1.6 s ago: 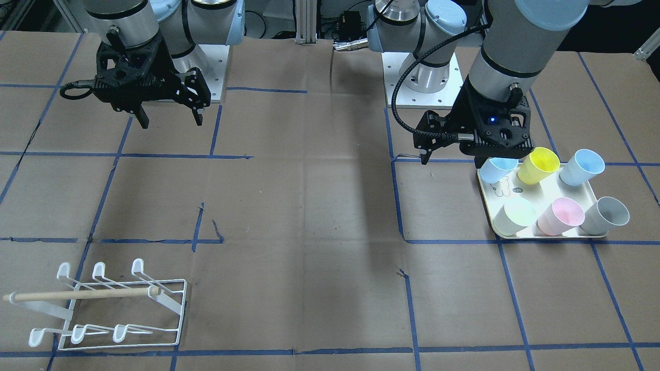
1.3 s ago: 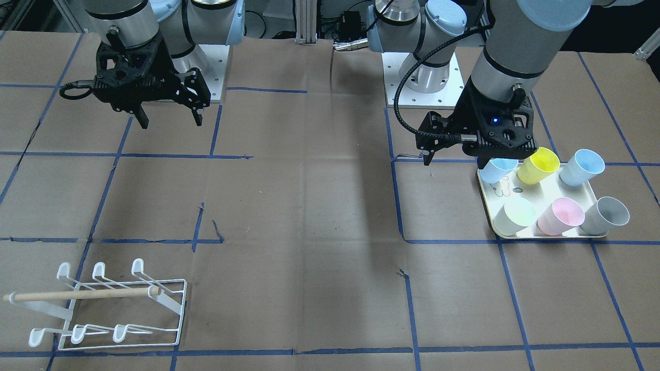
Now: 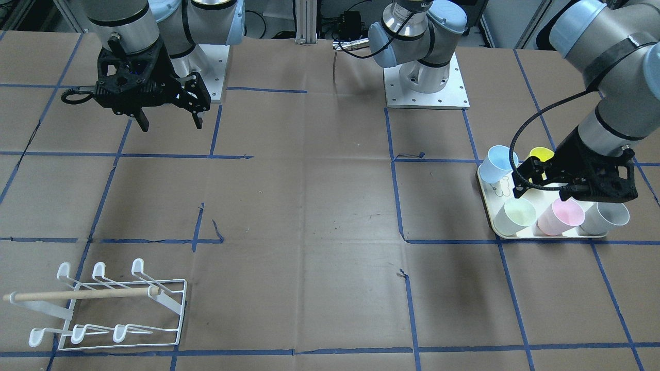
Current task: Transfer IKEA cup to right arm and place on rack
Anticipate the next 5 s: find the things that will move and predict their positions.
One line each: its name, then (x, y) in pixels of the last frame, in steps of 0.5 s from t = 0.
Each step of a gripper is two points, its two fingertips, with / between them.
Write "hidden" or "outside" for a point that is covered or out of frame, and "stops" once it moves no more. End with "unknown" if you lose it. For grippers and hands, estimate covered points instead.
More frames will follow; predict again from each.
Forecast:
white cup: (515, 216) (515, 216) (515, 216) (515, 216) (515, 216) (524, 212) (536, 207) (551, 203) (530, 216) (484, 241) (430, 236)
robot's left gripper: (559, 195)/(517, 193) (538, 211)/(500, 209) (521, 206)/(486, 205) (521, 207)/(487, 207) (518, 212)/(492, 212) (510, 214)/(507, 214) (523, 203)/(522, 203) (548, 183)/(547, 183) (532, 206)/(531, 206) (490, 229)/(489, 228) (417, 213)/(416, 212)
robot's right gripper: (199, 126)/(150, 129) (199, 127)/(151, 129) (210, 140)/(163, 141) (232, 160)/(200, 157) (242, 166)/(223, 165) (249, 166)/(235, 168) (249, 186)/(237, 189) (248, 190)/(237, 193) (248, 191)/(237, 194) (244, 192)/(234, 194) (242, 193)/(232, 196)

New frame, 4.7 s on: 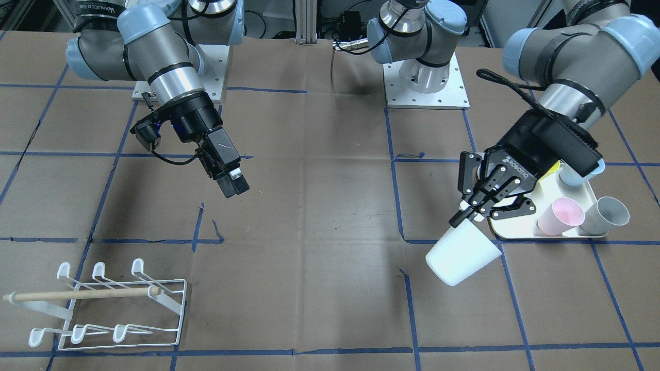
white cup: (462, 254) (400, 220) (355, 199) (328, 190) (326, 188) (325, 187) (324, 187) (324, 187) (325, 187) (311, 194) (292, 204)
robot's left gripper: (454, 228)/(453, 227) (389, 195)/(389, 194) (344, 173)/(344, 172) (328, 170)/(328, 169) (323, 168)/(323, 167) (323, 168)/(322, 167) (323, 168)/(323, 167) (323, 168)/(323, 168) (324, 169)/(323, 168) (331, 178)/(320, 159) (352, 187)/(326, 147)
robot's right gripper: (243, 192)/(233, 195) (240, 194)/(231, 196) (243, 191)/(238, 191) (264, 182)/(265, 181) (291, 193)/(289, 189) (300, 196)/(298, 190) (312, 200)/(308, 194) (314, 201)/(311, 195) (316, 202)/(313, 197) (316, 202)/(314, 197) (311, 205)/(308, 202)

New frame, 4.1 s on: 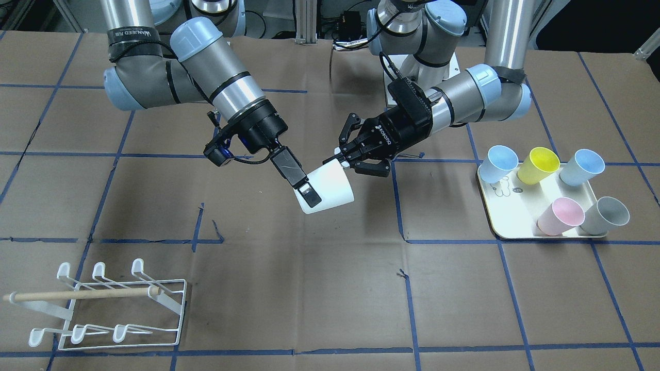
white cup: (325, 188) (306, 197) (287, 207) (266, 218) (202, 262) (138, 306) (110, 327) (104, 334) (114, 336) (123, 337) (130, 337)
robot's left gripper: (324, 170)/(323, 168) (336, 181)/(319, 153) (364, 191)/(337, 150) (426, 210)/(391, 170) (473, 261)/(432, 232) (470, 253)/(426, 245) (477, 187)/(431, 188) (476, 154)/(429, 157) (484, 135)/(439, 135) (530, 121)/(488, 119) (538, 127)/(500, 124)
robot's right gripper: (316, 202)/(314, 197) (316, 202)/(313, 197) (306, 208)/(300, 207) (262, 227)/(247, 233) (195, 252)/(166, 262) (153, 299)/(111, 310) (105, 338)/(58, 348) (118, 336)/(74, 345) (123, 332)/(81, 341) (126, 330)/(85, 338) (131, 324)/(76, 335)

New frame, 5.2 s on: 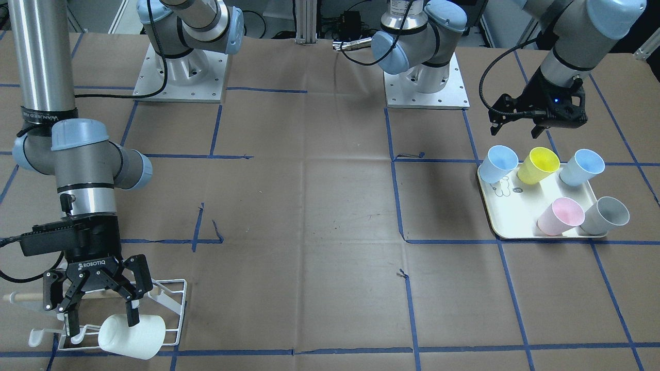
light blue cup: (498, 165) (498, 165) (499, 166) (500, 167) (519, 168) (559, 169) (579, 191) (547, 244) (480, 268) (400, 274) (359, 254)
robot's left gripper: (530, 136)/(493, 134) (509, 155)/(475, 153) (502, 159)/(471, 157) (501, 162)/(477, 160) (502, 164)/(501, 164) (547, 156)/(546, 156) (572, 175)/(571, 175) (544, 220)/(543, 219) (466, 258)/(465, 257) (395, 253)/(394, 252) (345, 214)/(345, 213)
robot's right gripper: (131, 324)/(75, 335) (127, 323)/(70, 334) (133, 311)/(72, 324) (139, 291)/(75, 306) (183, 249)/(125, 267) (192, 208)/(164, 221) (189, 182)/(186, 195) (186, 179)/(192, 191) (187, 181)/(194, 192) (191, 180)/(203, 191) (200, 192)/(215, 197)

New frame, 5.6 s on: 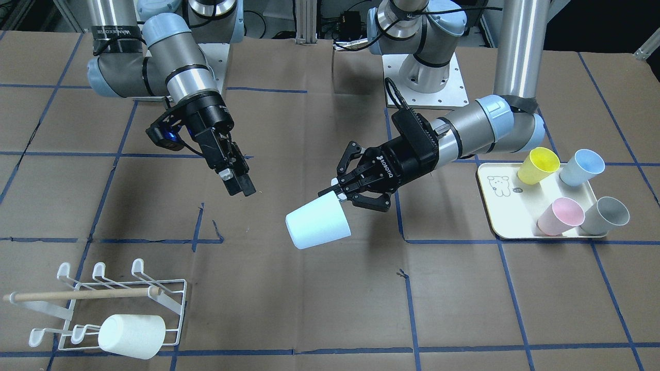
light blue cup: (319, 222) (315, 221) (311, 221) (310, 220) (309, 220) (309, 220) (309, 220) (308, 220) (306, 221) (299, 223) (255, 237)
robot's left gripper: (320, 200)/(319, 199) (317, 201)/(316, 200) (313, 199)/(312, 198) (311, 198)/(310, 197) (311, 198)/(310, 197) (311, 198)/(310, 197) (311, 198)/(310, 197) (311, 199)/(310, 197) (323, 216)/(308, 187) (341, 221)/(316, 175) (406, 243)/(371, 199)
robot's right gripper: (236, 193)/(249, 194) (260, 198)/(271, 198) (282, 210)/(289, 208) (287, 218)/(294, 217) (296, 224)/(301, 221) (299, 225)/(304, 223) (302, 230)/(306, 226) (306, 230)/(309, 228) (306, 230)/(308, 228) (295, 235)/(298, 233) (247, 248)/(251, 249)

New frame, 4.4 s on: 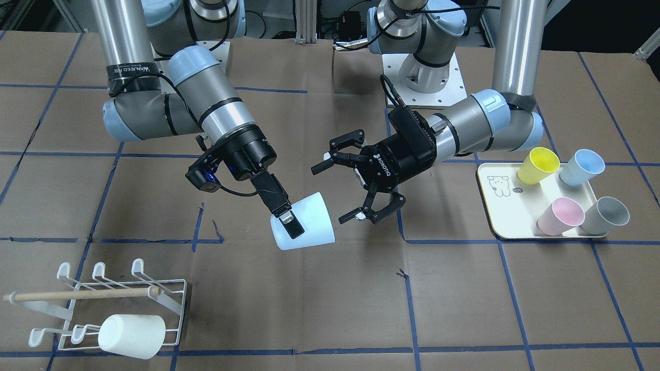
light blue cup: (303, 222) (261, 235) (202, 252) (136, 271) (73, 291) (37, 313) (4, 334) (12, 332) (26, 331) (50, 332) (50, 336)
robot's left gripper: (338, 220)/(313, 175) (399, 239)/(365, 194) (459, 293)/(411, 258) (457, 298)/(405, 284) (459, 230)/(410, 226) (472, 180)/(423, 178) (471, 161)/(421, 158) (469, 152)/(420, 149) stops
robot's right gripper: (298, 234)/(300, 232) (255, 246)/(259, 246) (194, 260)/(190, 268) (149, 270)/(124, 286) (82, 288)/(41, 302) (28, 317)/outside (9, 336)/outside (20, 339)/outside (34, 334)/outside (42, 327)/outside (30, 329)/outside

